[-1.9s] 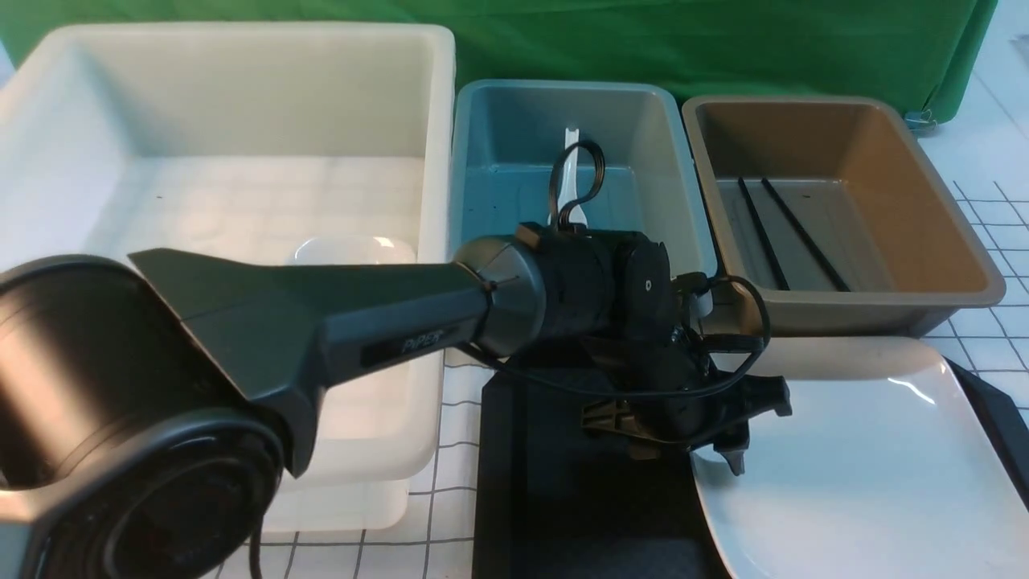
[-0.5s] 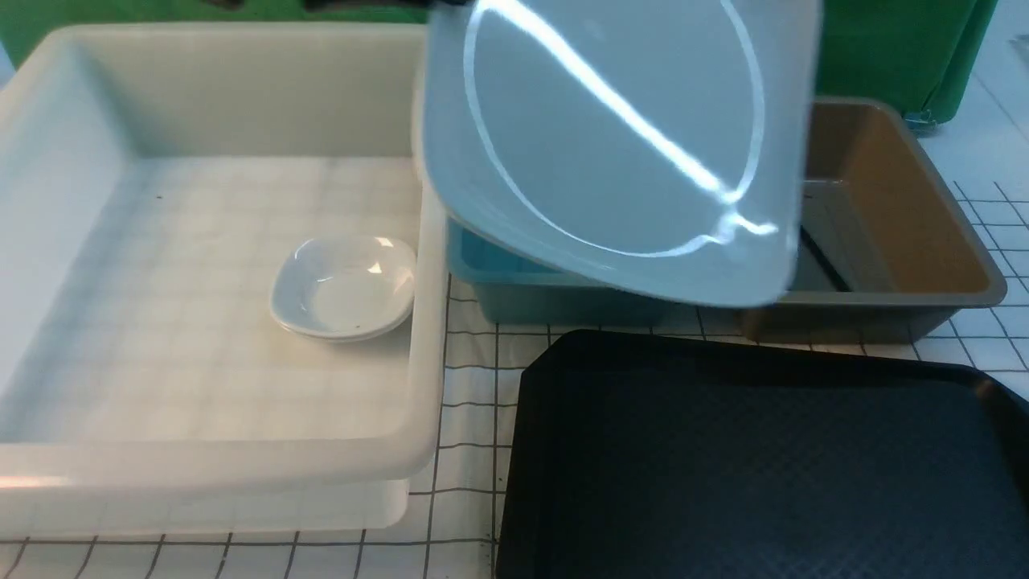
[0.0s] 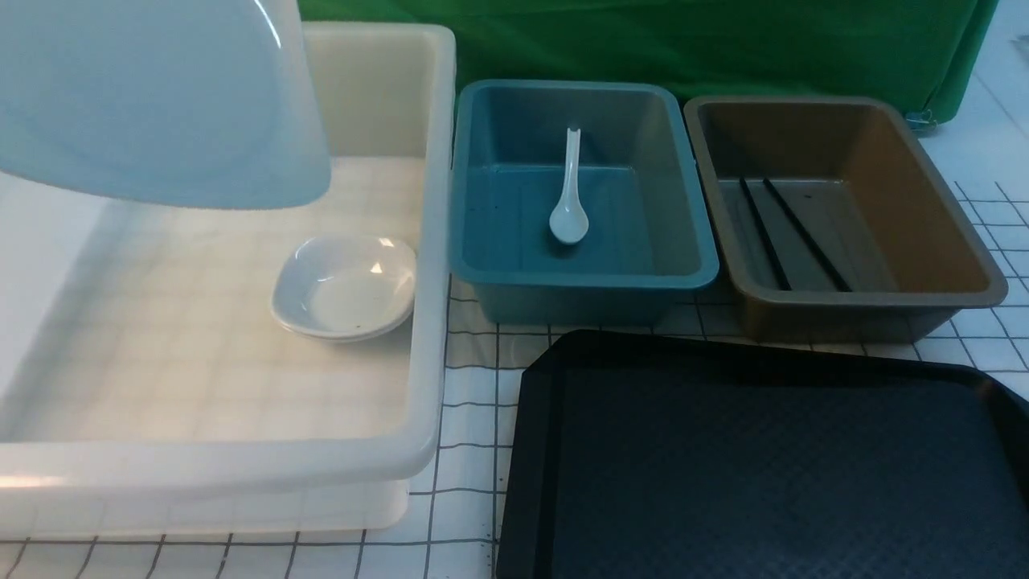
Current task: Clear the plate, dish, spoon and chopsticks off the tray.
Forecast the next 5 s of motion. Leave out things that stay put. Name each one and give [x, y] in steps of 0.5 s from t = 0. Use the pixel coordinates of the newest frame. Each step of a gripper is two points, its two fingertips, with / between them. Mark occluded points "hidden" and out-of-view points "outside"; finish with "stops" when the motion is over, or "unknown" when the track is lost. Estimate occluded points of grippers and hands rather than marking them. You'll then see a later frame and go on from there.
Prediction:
large white square plate: [145, 68] [118, 112] [108, 160] [161, 216] [186, 251] stops
small white dish: [344, 288] [344, 288] [344, 288] [344, 287] [346, 285] [344, 288] [344, 288] [342, 285] [341, 283] [336, 330] [331, 355]
robot's left gripper: outside outside outside [46, 133]/[47, 132] [35, 147]/[55, 146] [46, 154]/[67, 151] [245, 218]/[264, 215] [257, 257]/[314, 250] [295, 269]/[300, 268] [292, 312]/[298, 311] [293, 340]/[301, 339]

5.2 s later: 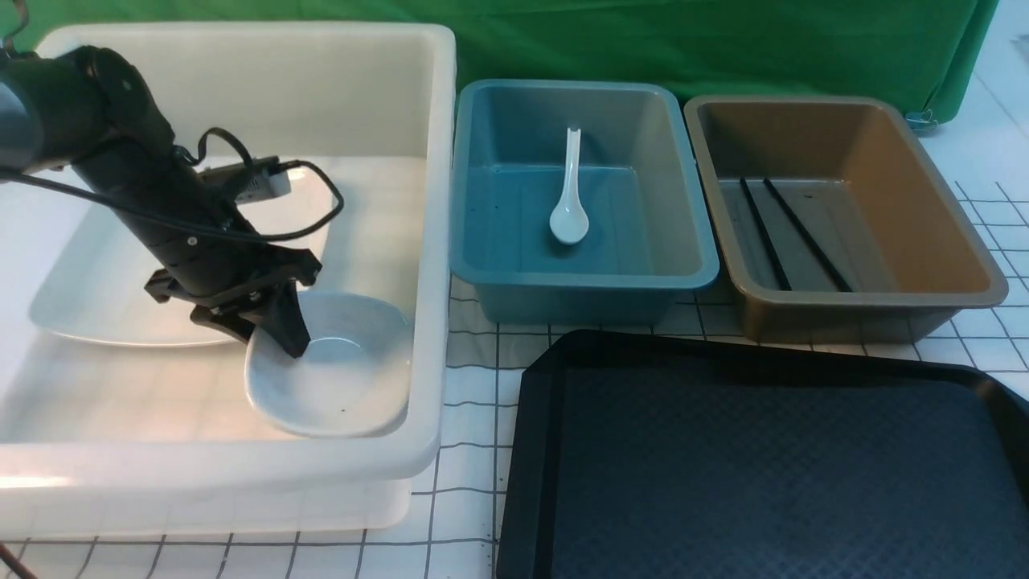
robot's left gripper: [281, 345]/[303, 343] [237, 264]/[279, 262] [161, 114]/[161, 114] [141, 64]/[142, 64] [142, 66]/[143, 66] [88, 54]/[89, 55] outside outside outside [9, 504]/[11, 504] [8, 507]/[11, 507]

